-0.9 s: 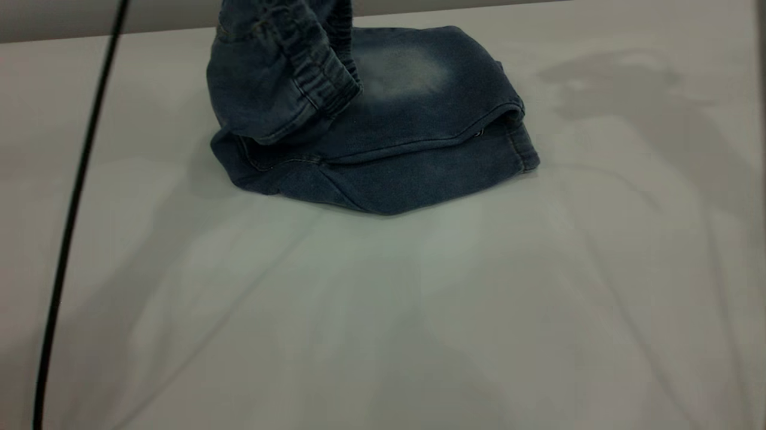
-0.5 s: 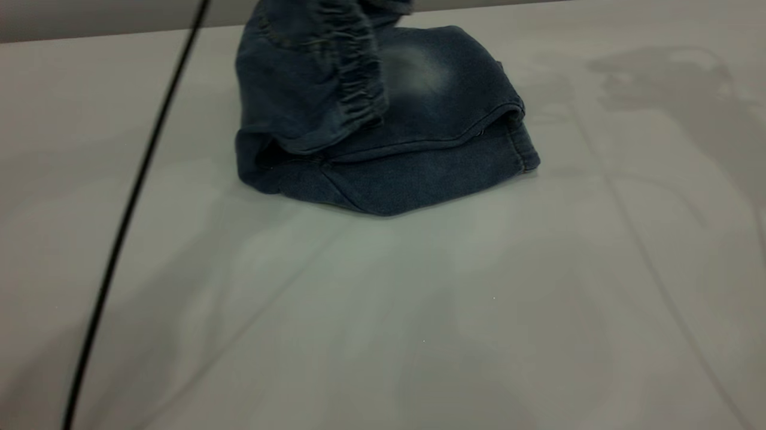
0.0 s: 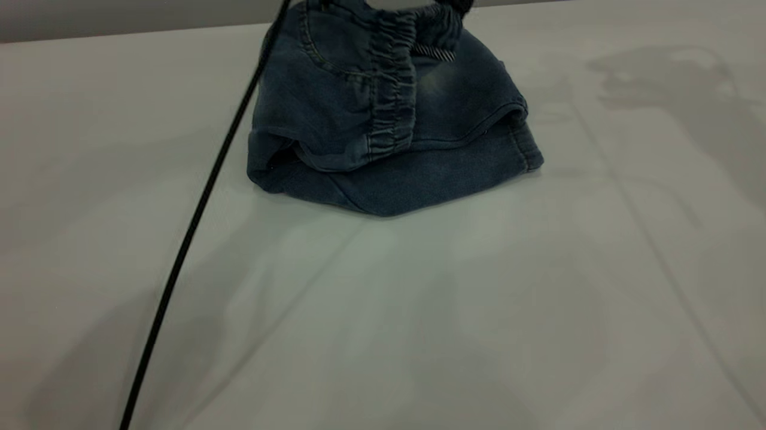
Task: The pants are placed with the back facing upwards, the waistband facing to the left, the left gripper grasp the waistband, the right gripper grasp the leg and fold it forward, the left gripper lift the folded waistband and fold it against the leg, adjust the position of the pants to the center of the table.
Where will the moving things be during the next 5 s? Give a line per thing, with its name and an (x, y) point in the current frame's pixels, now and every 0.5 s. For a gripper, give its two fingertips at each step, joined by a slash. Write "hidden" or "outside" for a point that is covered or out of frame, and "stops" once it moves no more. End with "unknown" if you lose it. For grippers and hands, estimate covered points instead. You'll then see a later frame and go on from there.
blue denim pants: (384, 113) (382, 118) (382, 118) (382, 118) (382, 122) (384, 136) (385, 151) (362, 145) stops
left gripper: outside outside outside outside (313, 71)/(355, 94) (312, 105)/(354, 128) (310, 139)/(353, 162) (297, 130)/(337, 159) outside outside outside

